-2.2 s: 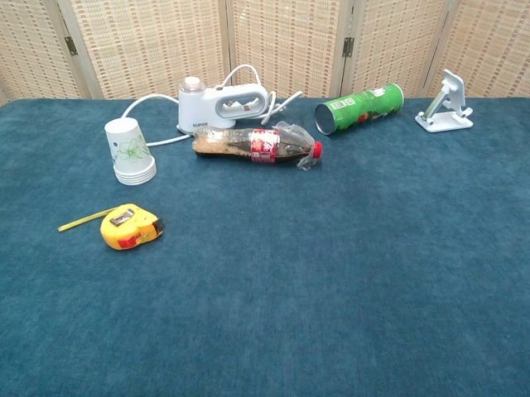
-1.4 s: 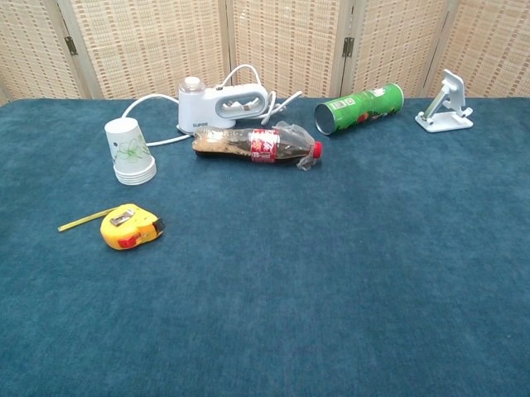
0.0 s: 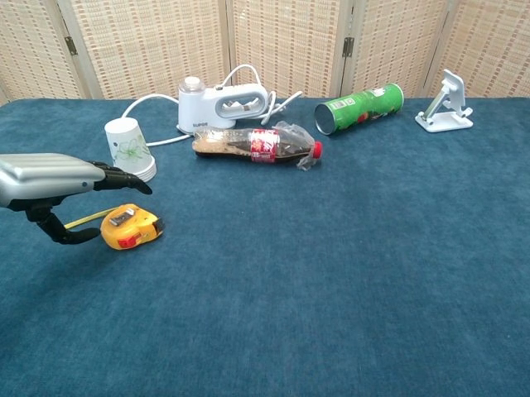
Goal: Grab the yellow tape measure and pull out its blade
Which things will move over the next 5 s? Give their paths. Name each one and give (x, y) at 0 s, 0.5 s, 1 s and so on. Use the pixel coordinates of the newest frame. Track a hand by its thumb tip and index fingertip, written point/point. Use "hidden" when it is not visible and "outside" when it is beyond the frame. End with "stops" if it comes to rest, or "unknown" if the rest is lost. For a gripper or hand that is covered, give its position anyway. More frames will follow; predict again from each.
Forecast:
yellow tape measure: (131, 227) (128, 228) (118, 238) (120, 237) (122, 233) (123, 231) (127, 224) (138, 199) (149, 151) (168, 118) (194, 118)
left robot hand: (99, 232)/(152, 193) (97, 237)/(142, 210) (83, 244)/(134, 204) (97, 254)/(148, 202) (101, 252)/(148, 201) (101, 250)/(141, 208) (108, 243)/(139, 206) (120, 219)/(149, 179) (130, 174)/(158, 128) (150, 145)/(176, 92) (175, 147)/(201, 91)
right robot hand: outside outside outside outside outside outside outside outside (481, 112)/(430, 50) (406, 105)/(363, 56) (321, 111)/(290, 74)

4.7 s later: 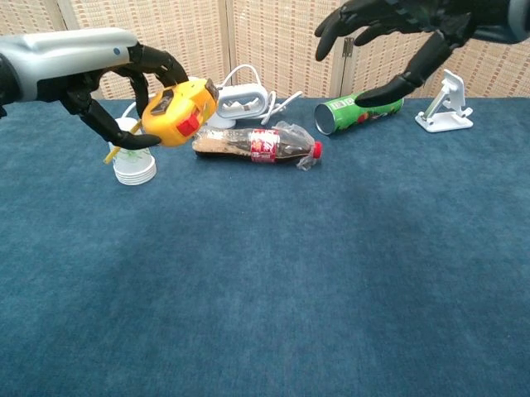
yellow tape measure: (179, 112) (204, 122) (213, 121) (213, 123) (209, 127) (206, 129) (204, 130) (182, 136) (170, 144) (146, 160) (129, 171)
left robot hand: (161, 140)/(186, 85) (185, 152)/(211, 94) (194, 151)/(221, 91) (194, 154)/(222, 93) (189, 156)/(217, 97) (187, 159)/(215, 100) (184, 160)/(212, 101) (163, 165)/(190, 109) (152, 172)/(179, 117) (128, 186)/(155, 134) (113, 197)/(139, 147)
right robot hand: (356, 101)/(319, 60) (297, 117)/(270, 84) (275, 123)/(253, 95) (267, 122)/(247, 94) (262, 129)/(247, 101) (256, 127)/(262, 104) (252, 122)/(275, 101) (263, 109)/(287, 93) (270, 107)/(294, 91) (303, 89)/(329, 70) (359, 41)/(392, 14)

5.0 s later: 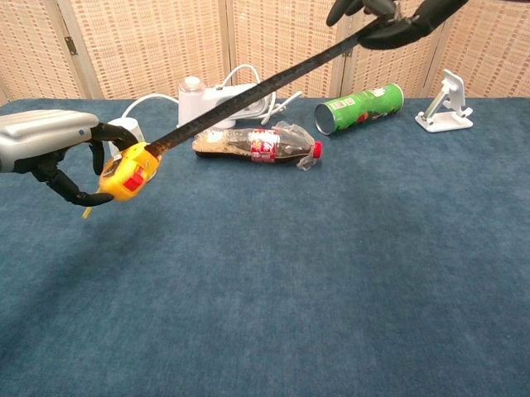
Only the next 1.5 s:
right robot hand: (359, 41)/(392, 14) (389, 18)/(418, 5) (409, 3)/(436, 0) (412, 0)/(440, 0)

